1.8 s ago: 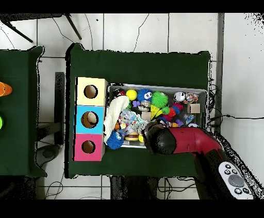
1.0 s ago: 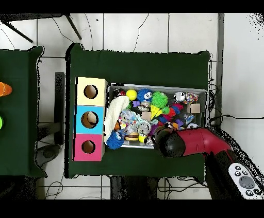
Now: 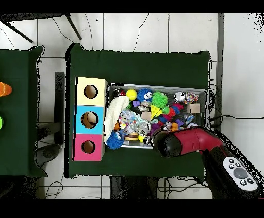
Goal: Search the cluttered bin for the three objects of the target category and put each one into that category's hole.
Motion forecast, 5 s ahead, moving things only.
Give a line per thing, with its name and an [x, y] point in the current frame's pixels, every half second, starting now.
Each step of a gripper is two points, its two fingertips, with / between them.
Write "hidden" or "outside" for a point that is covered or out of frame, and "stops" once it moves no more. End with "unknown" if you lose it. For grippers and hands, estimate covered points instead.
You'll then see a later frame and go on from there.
purple spiky ball: [158, 131] [157, 131] [156, 130] [154, 130] [154, 129] hidden hidden hidden [162, 124] [162, 120] [165, 114]
gripper: [155, 137]/[160, 131] [153, 135]/[158, 129] [150, 133]/[155, 127] [147, 131]/[152, 125] [149, 131]/[153, 124] [150, 130]/[153, 126] [153, 131]/[153, 131] [157, 130]/[157, 130] [162, 126]/[162, 126] [163, 120]/[163, 120] [165, 110]/[165, 110]

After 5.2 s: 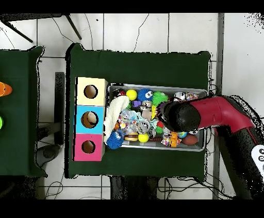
purple spiky ball: [166, 112] [167, 111] [169, 110] [163, 113] [162, 118] stops
gripper: [168, 107]/[168, 107] [172, 106]/[172, 106] [170, 107]/[170, 107] [160, 113]/[163, 108] [147, 124]/[151, 117] [136, 135]/[140, 127] [130, 140]/[134, 133] [136, 144]/[141, 138] [138, 141]/[144, 136] [139, 140]/[145, 135] [143, 140]/[148, 134]

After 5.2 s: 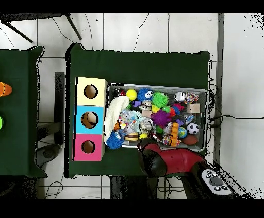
crushed silver can: [147, 124] [149, 120] [148, 114] [147, 114] [146, 114] [147, 116] [147, 116] [147, 116] [147, 116] [148, 115] [150, 114]
gripper: [145, 137]/[150, 132] [150, 125]/[156, 120] [149, 114]/[155, 109] [150, 110]/[156, 105] [142, 114]/[149, 109] [130, 123]/[135, 117] [124, 127]/[129, 121] [123, 123]/[128, 117] [126, 121]/[129, 115] [132, 119]/[134, 112] [137, 116]/[139, 110]

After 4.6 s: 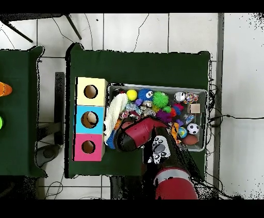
purple spiky ball: [164, 117] [166, 116] [169, 117] [173, 119] [176, 119] [177, 120] [176, 120] [175, 120] [173, 120] stops
polka-dot cloth: hidden hidden hidden hidden hidden hidden [150, 117] [148, 115] [143, 112] hidden hidden
green spiky ball: [160, 100] [162, 99] [164, 99] [167, 98] stops
yellow cheese wedge: [156, 109] [158, 109] [162, 109] [168, 109] [171, 109] [172, 109] [171, 109] stops
gripper: [132, 118]/[135, 112] [138, 116]/[140, 109] [145, 117]/[148, 110] [151, 118]/[153, 111] [157, 120]/[159, 114] [158, 121]/[160, 115] [156, 119]/[160, 113] [152, 118]/[158, 113] [146, 114]/[151, 109] [144, 111]/[149, 106] [143, 110]/[148, 104]

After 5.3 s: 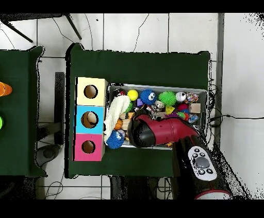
polka-dot cloth: hidden [137, 113] [137, 113] [137, 112] [138, 111] [140, 104] [141, 98] [143, 95] [151, 92] [164, 93] [168, 99]
gripper: [141, 111]/[146, 105] [139, 115]/[144, 109] [137, 118]/[142, 112] [140, 115]/[140, 115] [140, 113]/[140, 113] [142, 108]/[142, 108] [143, 102]/[143, 102] [144, 100]/[144, 100] [152, 98]/[152, 98] [166, 98]/[166, 98] [172, 102]/[179, 97]

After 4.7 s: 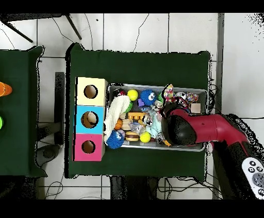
polka-dot cloth: [169, 94] [168, 102] [169, 105] stops
gripper: [170, 99]/[170, 99] [173, 103]/[179, 97] [165, 106]/[171, 100] [145, 109]/[151, 102] [127, 109]/[132, 102] [127, 112]/[132, 106] [134, 113]/[140, 107] [137, 118]/[143, 113] [135, 121]/[140, 116] [135, 121]/[140, 116] [141, 121]/[146, 116]

